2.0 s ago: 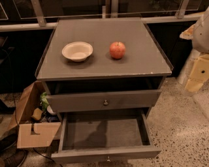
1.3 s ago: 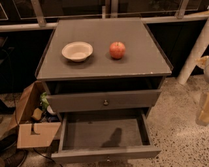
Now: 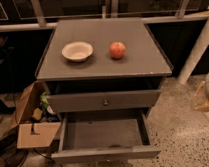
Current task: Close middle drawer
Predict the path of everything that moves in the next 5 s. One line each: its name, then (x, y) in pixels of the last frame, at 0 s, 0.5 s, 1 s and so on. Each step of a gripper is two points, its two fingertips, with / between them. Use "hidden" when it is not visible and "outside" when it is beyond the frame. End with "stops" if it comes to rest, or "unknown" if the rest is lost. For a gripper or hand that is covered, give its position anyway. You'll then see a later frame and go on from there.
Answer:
robot gripper: (194, 98)/(193, 108) (188, 111)/(188, 119) (180, 129)/(180, 136) (173, 144)/(174, 151) (166, 162)/(168, 166) (160, 166)/(163, 166) (158, 166)/(160, 166) (154, 166)/(157, 166) (152, 166)/(155, 166) (149, 166)/(153, 166) (141, 166)/(145, 166)

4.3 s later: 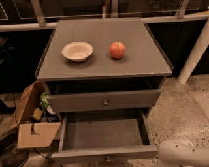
gray wooden drawer: (105, 134) (105, 134) (105, 134) (105, 134) (105, 131) (105, 128) (105, 126) (105, 123) (104, 117) (104, 116) (104, 113)
robot gripper: (152, 166)/(155, 166) (144, 166)/(147, 166) (140, 166)/(144, 166) (138, 164)/(141, 166) (134, 158)/(137, 162) (132, 153)/(136, 157) (127, 152)/(131, 156) (127, 147)/(131, 151) (127, 135)/(130, 139) (126, 134)/(129, 138) (125, 131)/(128, 135)

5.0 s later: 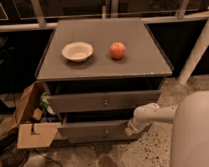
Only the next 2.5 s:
gray wooden drawer: (104, 113) (104, 111) (104, 109) stops
robot gripper: (125, 131)/(128, 135) (126, 127)/(128, 131) (125, 125)/(128, 128) (125, 123)/(127, 126) (125, 121)/(128, 125) (130, 128)/(132, 132)

